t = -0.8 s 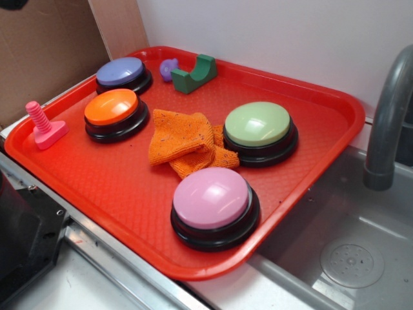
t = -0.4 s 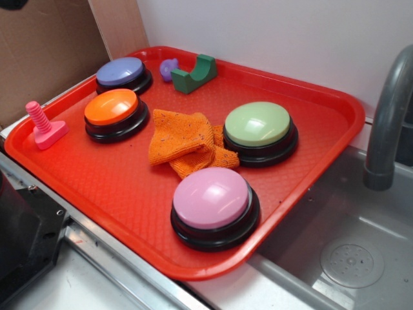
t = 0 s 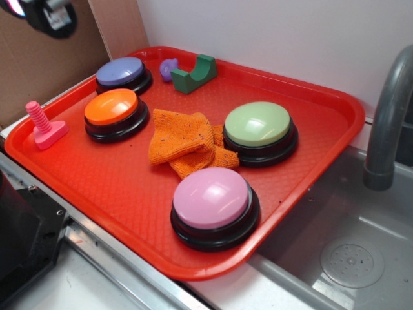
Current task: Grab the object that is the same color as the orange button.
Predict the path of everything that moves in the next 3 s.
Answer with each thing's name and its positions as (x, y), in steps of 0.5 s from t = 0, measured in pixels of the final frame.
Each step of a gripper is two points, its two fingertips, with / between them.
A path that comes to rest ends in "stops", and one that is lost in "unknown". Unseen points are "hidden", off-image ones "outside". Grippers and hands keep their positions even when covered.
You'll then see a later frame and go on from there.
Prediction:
orange cloth: (190, 143) (190, 143) (190, 143) (191, 144) (190, 145) (185, 147) (182, 148)
robot's right gripper: (28, 11)/(59, 24) (112, 55)/(138, 75) (174, 97)/(189, 121) (192, 123)/(199, 146) (189, 128)/(194, 145) (185, 131)/(188, 142) (164, 114)/(170, 121)

